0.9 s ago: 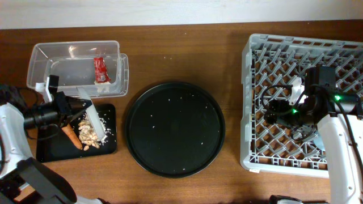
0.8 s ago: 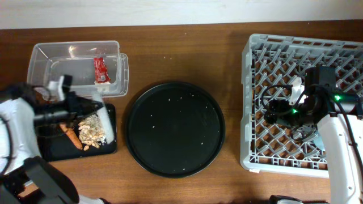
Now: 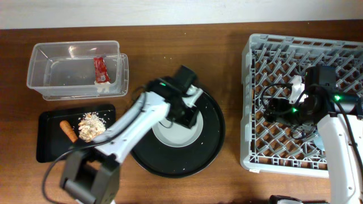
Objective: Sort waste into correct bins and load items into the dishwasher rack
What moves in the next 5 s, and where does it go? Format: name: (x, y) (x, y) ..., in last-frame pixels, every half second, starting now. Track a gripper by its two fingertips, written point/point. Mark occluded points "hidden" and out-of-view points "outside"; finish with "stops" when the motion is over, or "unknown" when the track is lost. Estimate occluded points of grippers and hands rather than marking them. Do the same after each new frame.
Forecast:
pale grey plate: (178, 123) (177, 124) (175, 125) hidden (284, 74) (281, 69) (280, 70) stops
robot's left gripper: (188, 123)/(199, 128) (101, 108)/(125, 102) (101, 109)/(125, 102) (101, 108)/(125, 102) (101, 108)/(125, 101) (104, 124)/(134, 122) (91, 135)/(124, 136) (91, 136)/(125, 136) (91, 136)/(125, 136) (91, 136)/(125, 136) (93, 126)/(125, 127)
robot's right gripper: (264, 116)/(288, 122) (191, 125)/(209, 123) (217, 109)/(217, 109) (336, 74)/(336, 74) (272, 88)/(281, 89) (252, 97)/(280, 99) (265, 140)/(297, 139) (258, 131)/(290, 127) (255, 125)/(285, 123) stops

